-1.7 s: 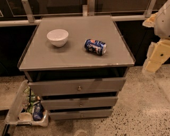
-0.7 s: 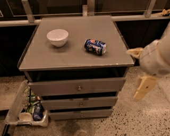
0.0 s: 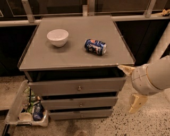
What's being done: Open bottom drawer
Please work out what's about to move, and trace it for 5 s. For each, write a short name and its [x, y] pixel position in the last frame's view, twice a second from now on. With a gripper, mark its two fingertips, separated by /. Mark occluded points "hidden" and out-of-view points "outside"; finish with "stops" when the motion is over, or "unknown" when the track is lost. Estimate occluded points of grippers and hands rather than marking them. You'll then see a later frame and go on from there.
robot gripper with yellow fingers: [118, 66]/[130, 113] [115, 69]/[128, 115] [112, 78]/[124, 123] [110, 92]/[120, 133] [109, 99]/[117, 135] [107, 101]/[115, 135] [106, 102]/[110, 135] [105, 104]/[108, 134] [106, 104]/[108, 135] [107, 105]/[108, 135] [105, 107]/[107, 135]

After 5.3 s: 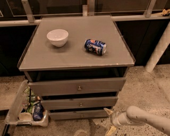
robot gripper with yellow fingers: [104, 108]/[106, 135] [104, 109]/[105, 135] [104, 109]/[103, 133] [102, 109]/[102, 133] [101, 108]/[101, 132] [100, 107]/[100, 129] [100, 107]/[99, 127] [101, 108]/[98, 124] [100, 107]/[97, 122] [99, 108]/[97, 116] [98, 110]/[97, 117]

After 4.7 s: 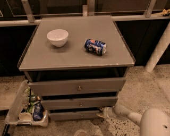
grey wooden drawer with knob: [81, 115] [81, 117] [80, 117] [80, 117] [80, 117] [81, 117] [81, 117] [81, 119] [81, 120] stops
robot gripper with yellow fingers: [98, 108]/[96, 114] [98, 111]/[97, 118] [98, 112]/[97, 119] [98, 112]/[97, 119] [98, 112]/[97, 119] [99, 110]/[98, 122] [99, 109]/[98, 123] [99, 113]/[98, 122] [99, 116]/[98, 124] [100, 118]/[99, 126] [100, 118]/[99, 126]

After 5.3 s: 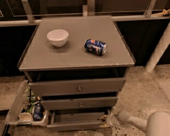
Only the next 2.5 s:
grey wooden drawer with knob: [81, 120] [81, 121] [81, 124] stops
robot gripper with yellow fingers: [100, 118]/[99, 126] [103, 119]/[102, 130] [106, 126]/[105, 134] [106, 127]/[105, 135] stops

